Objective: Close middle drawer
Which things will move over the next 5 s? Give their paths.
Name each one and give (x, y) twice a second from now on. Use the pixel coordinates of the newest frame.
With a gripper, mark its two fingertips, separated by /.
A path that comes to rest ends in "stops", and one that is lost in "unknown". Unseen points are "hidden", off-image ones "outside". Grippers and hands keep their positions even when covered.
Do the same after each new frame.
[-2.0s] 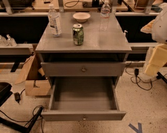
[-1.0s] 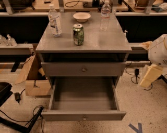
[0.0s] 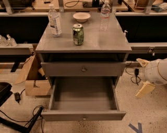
grey wooden drawer with knob: (84, 99) (84, 99) (84, 99) (84, 99) (84, 99) (84, 99) (84, 99) (84, 99) (84, 99) (84, 96) (83, 95)
robot gripper: (137, 60)/(136, 97) (136, 74)/(133, 108) (136, 87)/(131, 118) (129, 104)/(127, 117) (125, 110)/(124, 115) (121, 114)/(121, 116) (118, 118)/(118, 120) (112, 120)/(113, 123) (109, 119)/(109, 121) (108, 117)/(108, 119) (107, 114)/(107, 116)

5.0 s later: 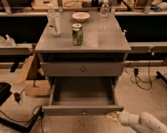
grey wooden drawer with knob: (83, 95) (84, 92) (84, 89) (83, 86) (83, 85) (83, 84) (83, 82) (83, 80) (83, 79) (83, 78) (83, 77)
robot gripper: (107, 114)/(107, 116) (107, 113)/(107, 114) (105, 109)/(105, 110) (99, 102)/(99, 104) (97, 101)/(97, 103) (96, 99)/(96, 101) (96, 96)/(96, 98) (96, 94)/(96, 96) (97, 93)/(97, 95) (98, 93)/(98, 94) (99, 92)/(100, 94)

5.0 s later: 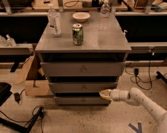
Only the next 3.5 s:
robot gripper: (99, 92)/(100, 94) (107, 95)/(108, 97) (110, 93)/(110, 95) (113, 89)/(113, 91) (121, 78)/(121, 81) (127, 74)/(127, 76) (132, 69)/(133, 72) (139, 67)/(140, 70)

